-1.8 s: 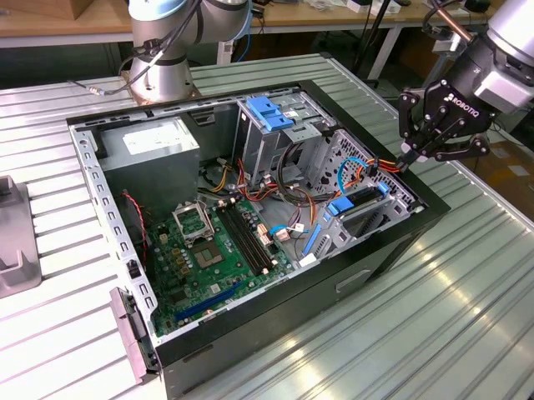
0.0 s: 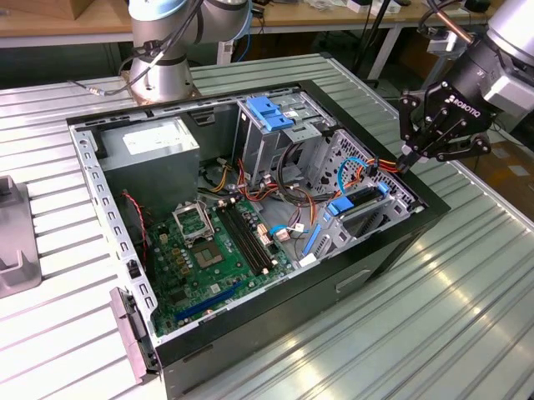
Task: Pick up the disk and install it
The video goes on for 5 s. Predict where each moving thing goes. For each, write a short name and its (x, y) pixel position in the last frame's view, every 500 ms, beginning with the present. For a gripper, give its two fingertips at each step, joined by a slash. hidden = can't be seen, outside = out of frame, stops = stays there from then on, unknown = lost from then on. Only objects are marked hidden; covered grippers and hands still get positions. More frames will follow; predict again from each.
gripper: (403, 165)/(403, 165) (407, 165)/(407, 165) (411, 165)/(411, 165) (411, 165)/(411, 165) (407, 163)/(416, 167) (403, 161)/(420, 169) (403, 160)/(420, 168) (401, 160)/(418, 167) (402, 160)/(418, 167) (401, 161)/(418, 168) (400, 165)/(416, 171)

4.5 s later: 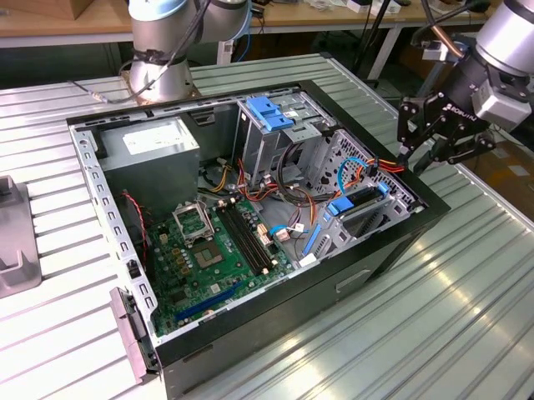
gripper: (401, 161)/(418, 168) (400, 165)/(416, 171) (399, 166)/(415, 173) (399, 166)/(415, 173) (403, 169)/(410, 171) (404, 169)/(409, 171) (404, 169)/(409, 171) (405, 167)/(410, 169) (403, 168)/(408, 170) (398, 170)/(403, 173) (396, 172)/(401, 174)

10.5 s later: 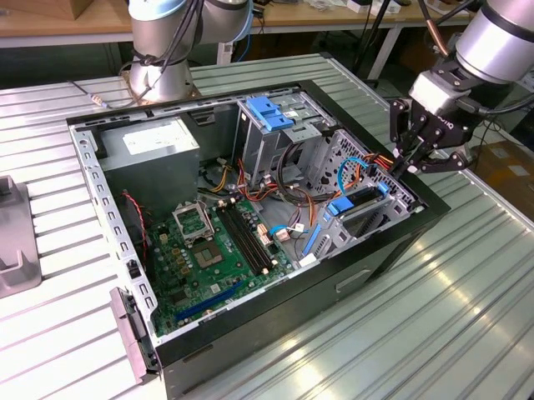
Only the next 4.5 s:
black SATA power connector with coloured wires: (394, 170) (390, 172) (387, 173) (383, 175) (379, 176) (375, 178) (371, 180) (367, 182) (364, 183) (362, 186)
gripper: (397, 169)/(401, 173) (396, 170)/(400, 174) (391, 172)/(395, 176) (385, 175)/(389, 179) (381, 177)/(385, 181) (378, 180)/(382, 184) (374, 181)/(378, 185) (371, 183)/(374, 187) (367, 184)/(370, 188) (365, 185)/(368, 190)

